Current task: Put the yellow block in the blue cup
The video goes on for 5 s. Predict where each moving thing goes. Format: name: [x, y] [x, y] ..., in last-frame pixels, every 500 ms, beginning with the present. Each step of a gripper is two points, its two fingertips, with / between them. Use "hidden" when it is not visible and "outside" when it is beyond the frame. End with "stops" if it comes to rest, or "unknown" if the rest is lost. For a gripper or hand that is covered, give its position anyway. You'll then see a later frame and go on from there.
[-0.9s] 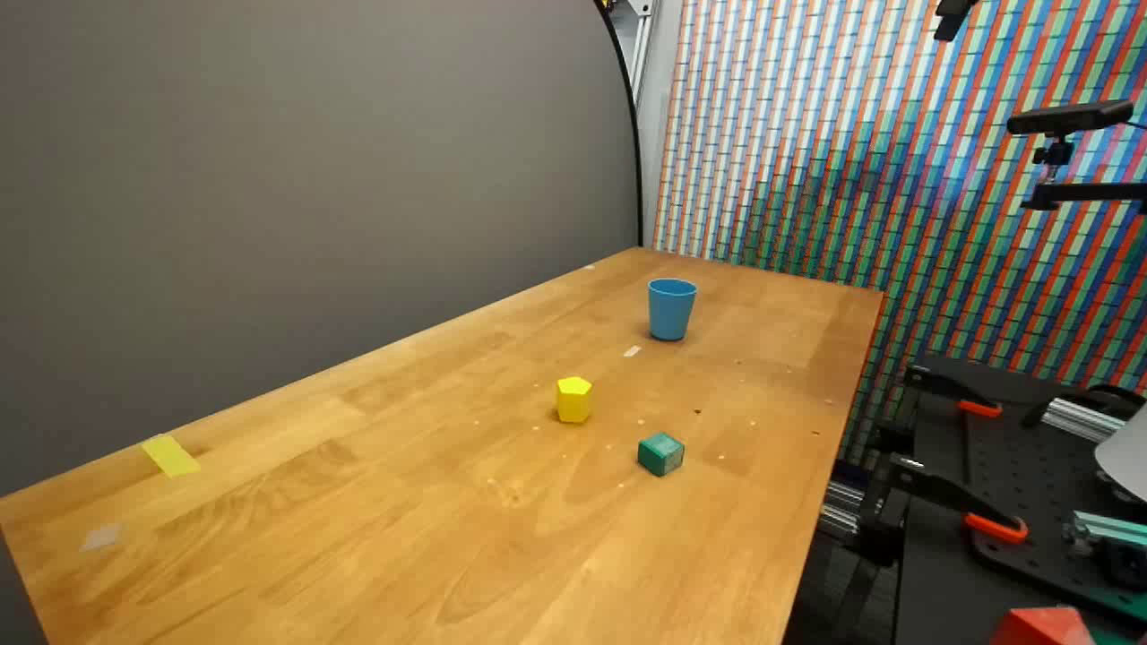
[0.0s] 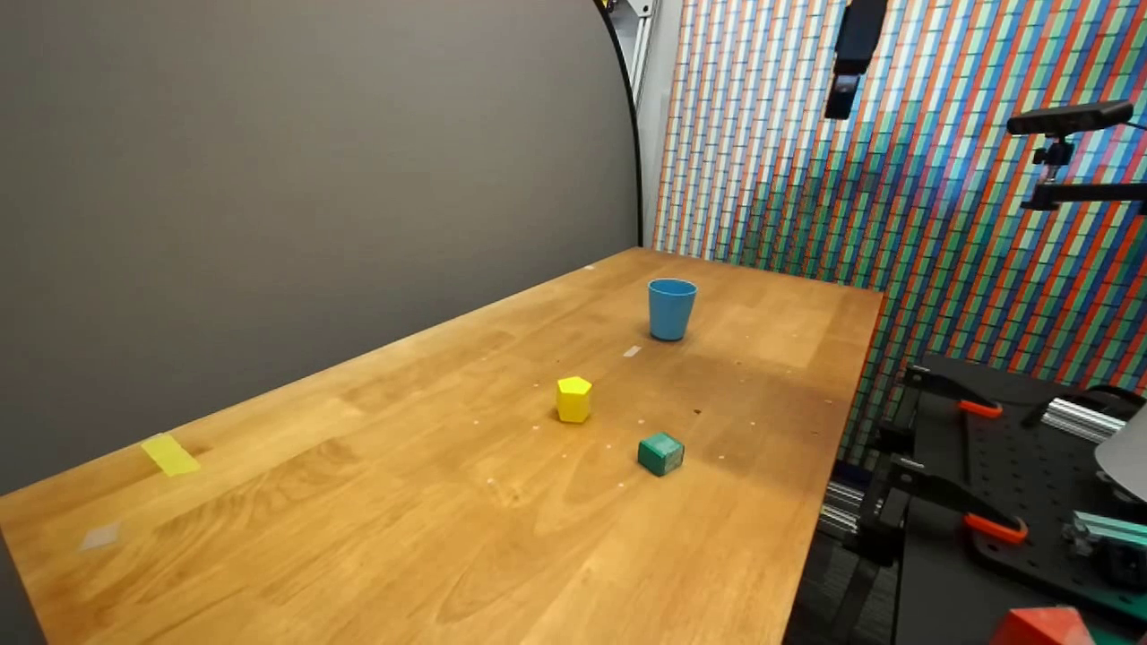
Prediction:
yellow block: [573, 400] [573, 400] [573, 400] [573, 400] [573, 400] [573, 400] [573, 400] [572, 401] [592, 311] [631, 271] [674, 257]
robot gripper: [837, 116]/[832, 111] [742, 246]/[729, 219] [656, 344]/[643, 308] [605, 382]/[594, 343] [584, 395]/[575, 358] [579, 397]/[571, 364] [577, 411]/[571, 378] [571, 418]/[572, 393] [587, 329]/[593, 311] [623, 288]/[635, 274] [665, 272]/[682, 261]

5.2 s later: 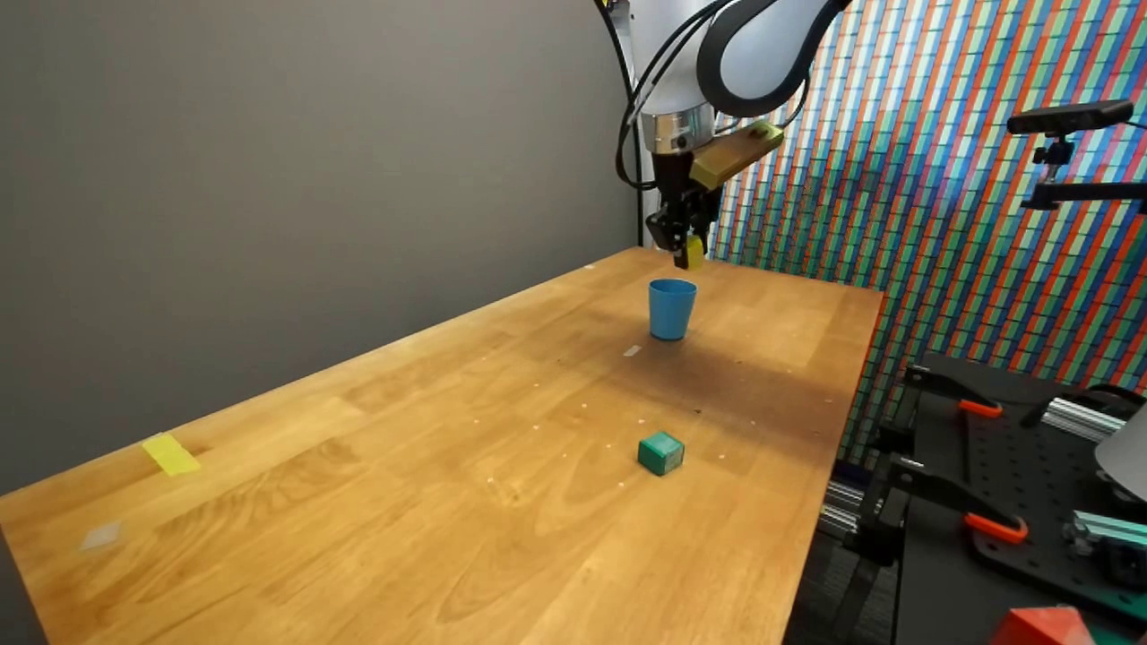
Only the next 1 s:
robot gripper: [681, 265]/[701, 256] [665, 277]/[695, 262] [649, 288]/[690, 269]

